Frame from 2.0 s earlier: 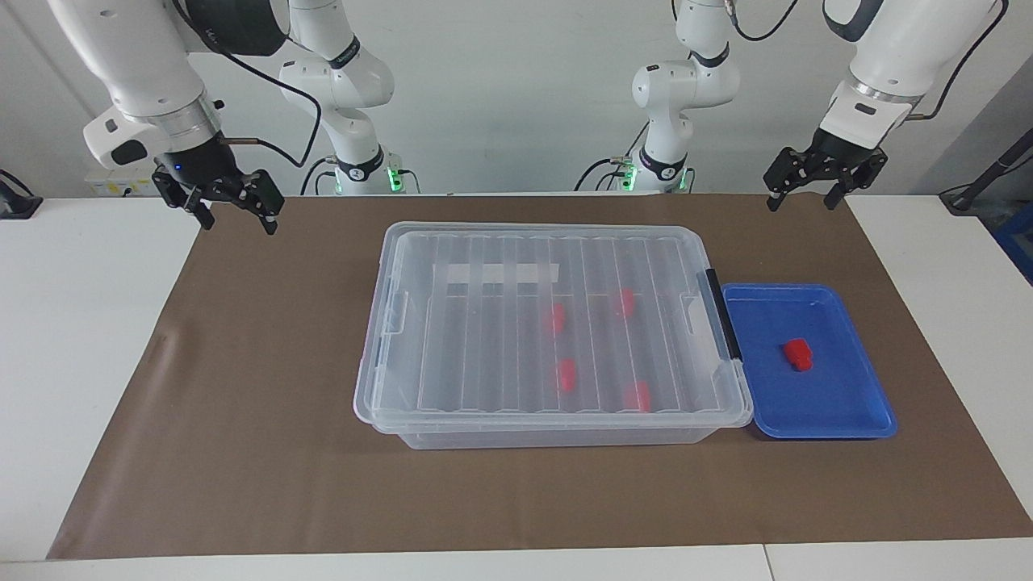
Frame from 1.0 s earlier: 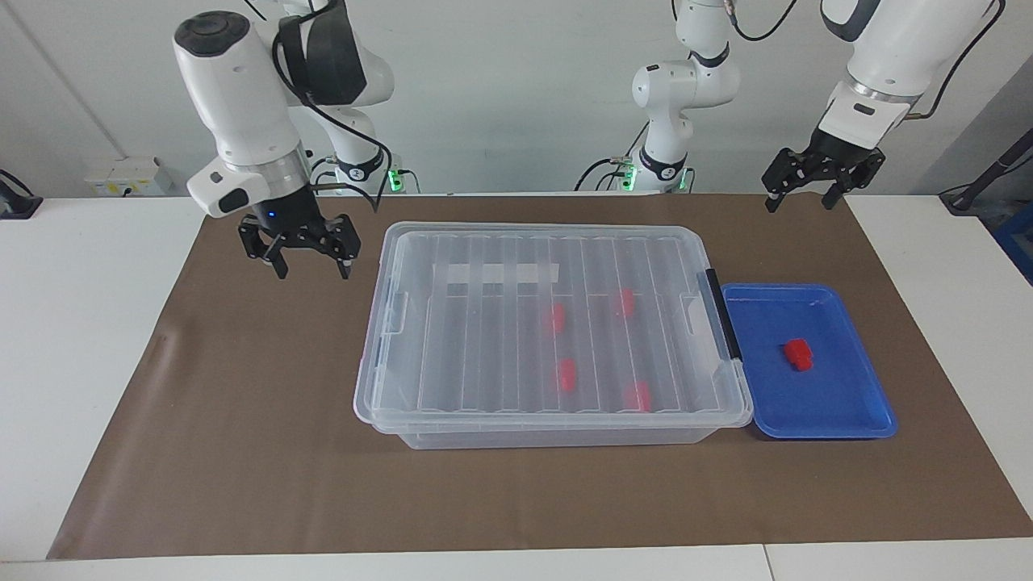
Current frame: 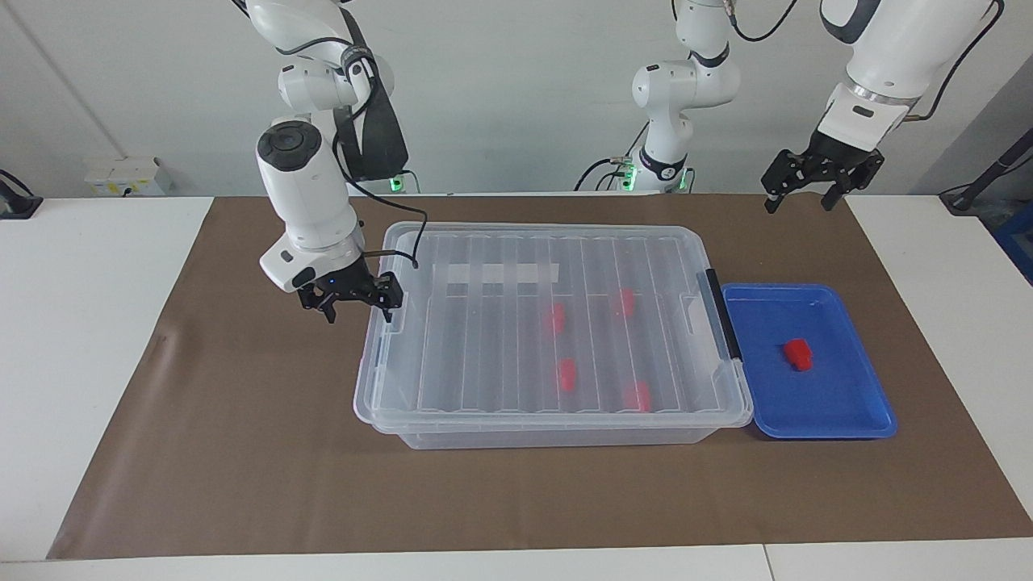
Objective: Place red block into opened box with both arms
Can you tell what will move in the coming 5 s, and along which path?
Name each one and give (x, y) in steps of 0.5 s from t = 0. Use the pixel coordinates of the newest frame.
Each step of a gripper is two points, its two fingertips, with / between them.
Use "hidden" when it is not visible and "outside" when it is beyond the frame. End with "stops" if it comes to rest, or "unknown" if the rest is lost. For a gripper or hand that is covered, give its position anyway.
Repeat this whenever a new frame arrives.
clear plastic box lid: (549, 323) (542, 323) (509, 323) (481, 324) (453, 324) (435, 323) (425, 321) stops
red block: (797, 353) (797, 353) (797, 353) (797, 353) (797, 353) (797, 353) (797, 353) (797, 353) (797, 353) (817, 336) (810, 294)
robot's left gripper: (774, 208)/(827, 205) (788, 218)/(840, 213) (795, 249)/(844, 242) (811, 292)/(857, 284) (807, 323)/(850, 314) (795, 347)/(836, 339) (787, 358)/(827, 350) (793, 361)/(816, 356) (797, 361)/(811, 358) (814, 342)/(829, 339) (810, 298)/(825, 292)
robot's right gripper: (335, 319)/(387, 319) (321, 321)/(374, 322) (286, 323)/(340, 328) (260, 324)/(315, 330) (234, 320)/(288, 329) (216, 315)/(272, 326) (204, 309)/(260, 322) (197, 280)/(254, 294) (203, 230)/(260, 243) (213, 205)/(268, 216) (213, 208)/(269, 217)

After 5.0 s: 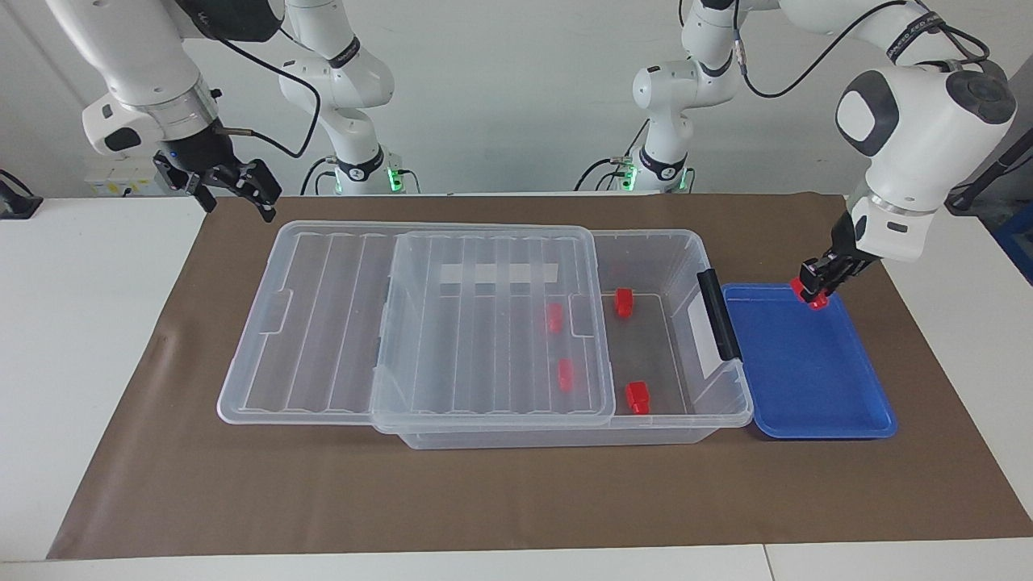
red block: (810, 294) (746, 294) (685, 318) (656, 320) (645, 329) (633, 342) stops
robot's left gripper: (810, 298)/(825, 292) (752, 299)/(763, 291) (685, 323)/(697, 316) (651, 325)/(665, 319) (639, 335)/(654, 331) (628, 350)/(643, 346) (627, 352)/(642, 348) (625, 353)/(641, 349) (615, 356)/(649, 342) (630, 343)/(668, 324) (664, 307)/(704, 284)

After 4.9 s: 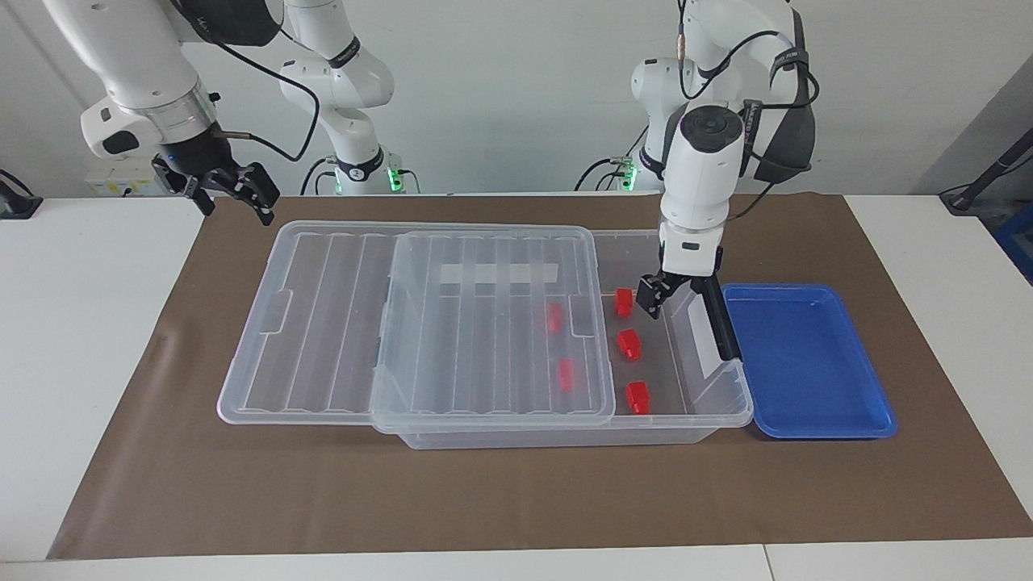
clear plastic box lid: (423, 321) (423, 321) (423, 321) (423, 321) (423, 321) (424, 321) (436, 321) (467, 322) (501, 323) (526, 323) (539, 321)
robot's left gripper: (657, 314)/(696, 290) (744, 266)/(792, 247) (807, 225)/(857, 209) (809, 222)/(860, 207) (808, 222)/(860, 207) (808, 222)/(860, 208) (808, 222)/(860, 207) (809, 221)/(861, 207) (809, 221)/(861, 207) (809, 221)/(861, 207) (801, 221)/(851, 209)
robot's right gripper: (212, 211)/(267, 221) (211, 215)/(267, 222) (206, 218)/(263, 224) (214, 237)/(231, 238) (197, 305)/(198, 305) (224, 335)/(225, 335) (252, 338)/(253, 338) (283, 338)/(284, 338) (317, 337)/(317, 337) (344, 336)/(344, 336) (353, 335)/(353, 334)

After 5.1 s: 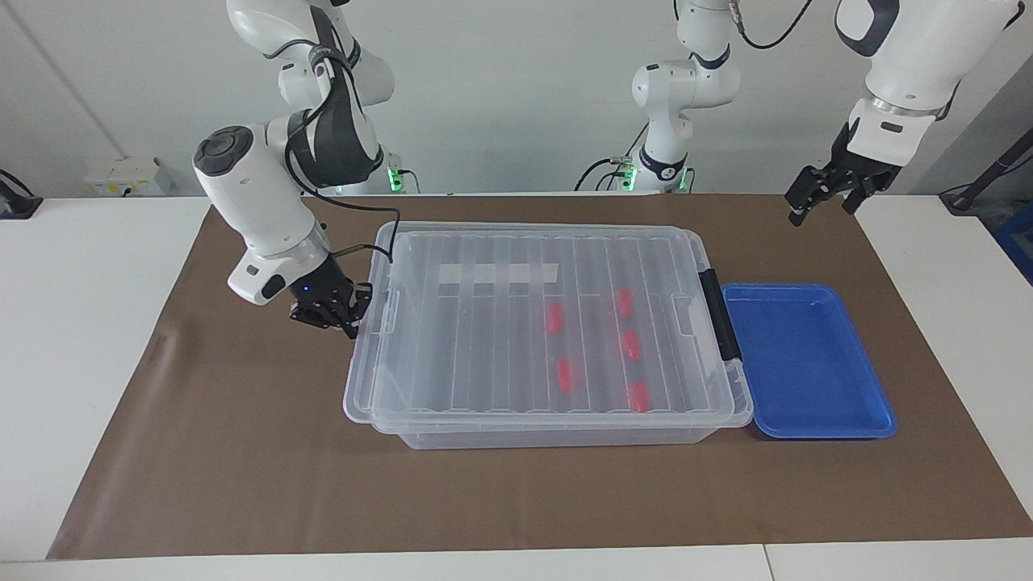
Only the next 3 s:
robot's right gripper: (354, 334)/(355, 334) (360, 333)/(360, 333) (312, 338)/(328, 335) (244, 275)/(302, 279) (217, 211)/(275, 220) (224, 212)/(282, 219) (233, 213)/(289, 218)

